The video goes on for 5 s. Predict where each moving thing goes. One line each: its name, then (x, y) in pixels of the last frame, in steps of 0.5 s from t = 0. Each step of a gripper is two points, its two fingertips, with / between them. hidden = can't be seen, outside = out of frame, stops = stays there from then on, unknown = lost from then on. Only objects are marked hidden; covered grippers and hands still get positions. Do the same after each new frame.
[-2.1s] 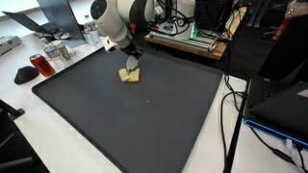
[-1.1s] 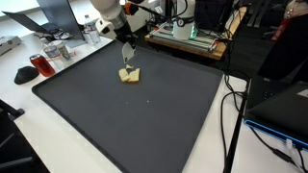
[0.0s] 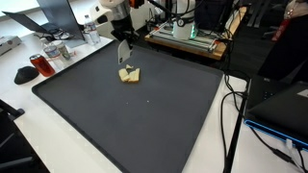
white scraper with markers: (124, 52) (122, 56) (120, 60) (126, 64) (134, 68) (142, 73) (139, 69) (134, 66) (120, 57) (109, 49) (101, 43)
gripper: (130, 48)/(130, 48) (126, 51)/(126, 51) (126, 56)/(127, 57) (129, 61)/(130, 62) (137, 65)/(137, 65) (143, 65)/(144, 66) (144, 65)/(145, 66) (138, 61)/(139, 61) (127, 52)/(127, 52) (118, 47)/(118, 47) (111, 42)/(111, 43)

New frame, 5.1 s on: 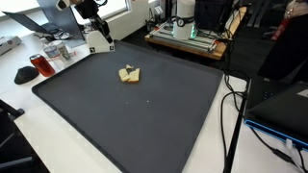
white scraper with markers: (100, 42) (99, 38) (105, 38) (110, 40) (113, 41) (115, 42) (117, 43) (119, 44) (121, 45) (122, 43) (121, 39)
gripper: (110, 42)/(111, 42) (110, 38)/(110, 38) (116, 39)/(116, 39) (120, 42)/(120, 42) (123, 44)/(123, 44) (123, 45)/(123, 45) (126, 46)/(125, 46) (129, 47)/(129, 47) (131, 49)/(131, 49) (131, 50)/(131, 50) (126, 43)/(126, 43)

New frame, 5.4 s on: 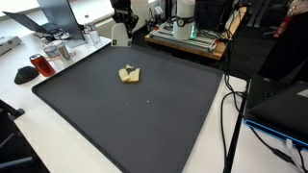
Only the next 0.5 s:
white scraper with markers: (121, 36) (131, 33)
gripper: (129, 37)/(129, 37) (138, 34)/(139, 34)

